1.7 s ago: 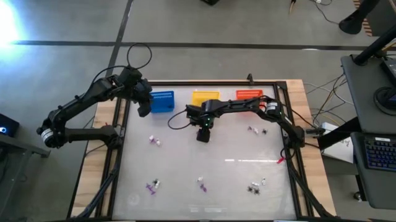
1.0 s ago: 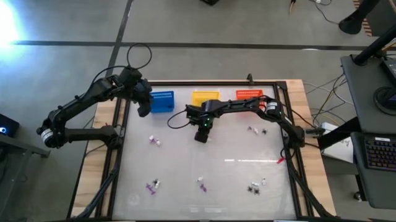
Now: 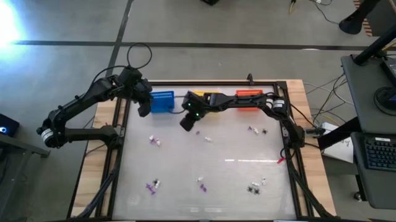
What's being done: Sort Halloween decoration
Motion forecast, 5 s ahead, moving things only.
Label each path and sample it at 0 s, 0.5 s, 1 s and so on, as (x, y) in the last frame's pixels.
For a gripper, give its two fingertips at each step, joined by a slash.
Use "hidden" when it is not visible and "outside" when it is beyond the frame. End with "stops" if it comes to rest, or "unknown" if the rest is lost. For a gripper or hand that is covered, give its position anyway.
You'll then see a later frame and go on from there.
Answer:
robot's left gripper: (153, 99)/(155, 102) (155, 95)/(156, 99) (155, 92)/(157, 95) (155, 92)/(156, 95) (155, 92)/(156, 95) (154, 93)/(156, 97) (152, 95)/(154, 98) (152, 102)/(153, 106) (162, 110)/(162, 113) (173, 116)/(173, 119) (186, 122)/(186, 126)
robot's right gripper: (185, 119)/(185, 119) (174, 101)/(174, 101) (170, 97)/(170, 97) (164, 100)/(164, 99) (165, 99)/(167, 96) (189, 109)/(191, 105) (209, 117)/(211, 113) (223, 128)/(226, 123) (238, 129)/(242, 126) (241, 122)/(246, 118) (249, 115)/(254, 112)

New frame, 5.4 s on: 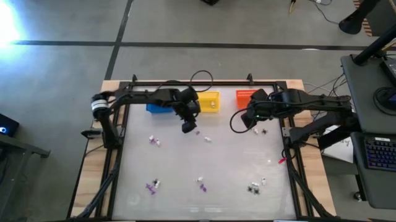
small purple decoration: (198, 133) hidden hidden hidden hidden hidden hidden hidden (233, 91) (233, 87) (233, 83)
robot's left gripper: (196, 121)/(196, 126) (196, 127)/(197, 131) (197, 126)/(198, 131) (195, 130)/(195, 130) (195, 129)/(195, 129) (209, 110)/(209, 110) (217, 94)/(217, 94) (228, 89)/(228, 89) (232, 90)/(232, 90) (237, 87)/(237, 87) (238, 81)/(238, 81)
robot's right gripper: (251, 112)/(256, 109) (251, 112)/(256, 109) (251, 112)/(256, 109) (251, 112)/(256, 109) (251, 112)/(256, 109) (252, 110)/(257, 107) (252, 110)/(257, 107) (252, 110)/(257, 107) (252, 110)/(257, 107) (252, 108)/(257, 105) (253, 96)/(259, 94)

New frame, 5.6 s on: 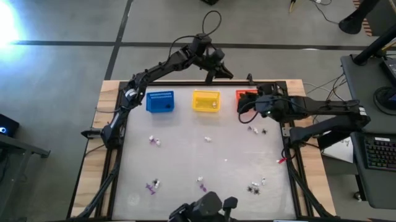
robot's right gripper: (240, 94)/(245, 93) (237, 88)/(240, 87) (233, 82)/(235, 81) (230, 79)/(232, 78) (231, 77)/(233, 76) (231, 77)/(232, 76) (230, 77)/(231, 77) (229, 78)/(231, 77) (230, 78)/(230, 78) (230, 78)/(230, 77) (230, 76)/(232, 75)

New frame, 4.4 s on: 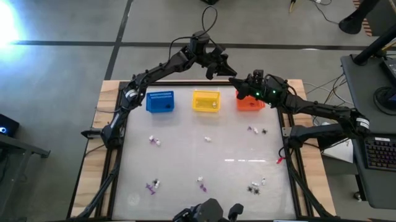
small purple decoration: (236, 76) (236, 76) (236, 76) (236, 76) hidden hidden hidden hidden hidden hidden (249, 104)
robot's left gripper: (236, 75)/(236, 75) (236, 76)/(236, 76) (236, 75)/(236, 75) (236, 75)/(236, 75) (236, 73)/(235, 75) (235, 70)/(233, 72) (227, 73)/(225, 74) (223, 75)/(220, 76) (220, 66)/(218, 67) (219, 66)/(217, 67) (215, 66)/(212, 67)
robot's right gripper: (230, 78)/(230, 77) (230, 76)/(232, 75) (232, 75)/(232, 75) (232, 75)/(232, 75) (236, 75)/(236, 75) (245, 80)/(245, 80) (252, 93)/(253, 93) (249, 101)/(249, 101) (250, 99)/(250, 99) (249, 100)/(252, 99) (243, 92)/(247, 91)

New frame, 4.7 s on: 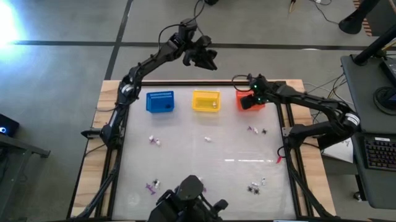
robot's left gripper: (216, 69)/(213, 70) (214, 66)/(212, 67) (211, 74)/(209, 75) (194, 90)/(193, 93) (175, 89)/(175, 93) (159, 100)/(159, 104) (155, 101)/(155, 105) stops
robot's right gripper: (247, 100)/(251, 99) (242, 88)/(246, 86) (242, 88)/(246, 86) (243, 92)/(247, 90) (243, 105)/(247, 103) (243, 131)/(247, 130) (251, 153)/(256, 151) (260, 177)/(266, 176) (259, 181)/(266, 181) (262, 182)/(266, 182) (263, 181)/(264, 181)

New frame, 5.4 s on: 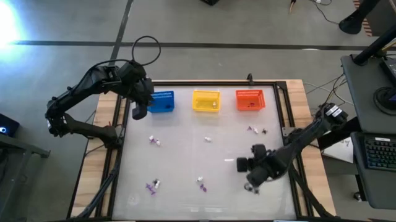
robot's left gripper: (154, 102)/(154, 105) (155, 101)/(155, 105) (158, 100)/(158, 104) (156, 98)/(157, 101) (152, 101)/(153, 104) (147, 114)/(147, 117) (143, 136)/(143, 139) (142, 156)/(141, 159) (152, 168)/(152, 172) (152, 175)/(153, 180) (144, 180)/(145, 185)
robot's right gripper: (248, 164)/(248, 164) (236, 127)/(236, 127) (221, 108)/(221, 108) (213, 102)/(213, 102) (216, 103)/(216, 103) (215, 119)/(216, 119) (215, 139)/(215, 139) (216, 143)/(216, 143) (216, 145)/(216, 145) (232, 141)/(232, 141) (236, 140)/(237, 139)

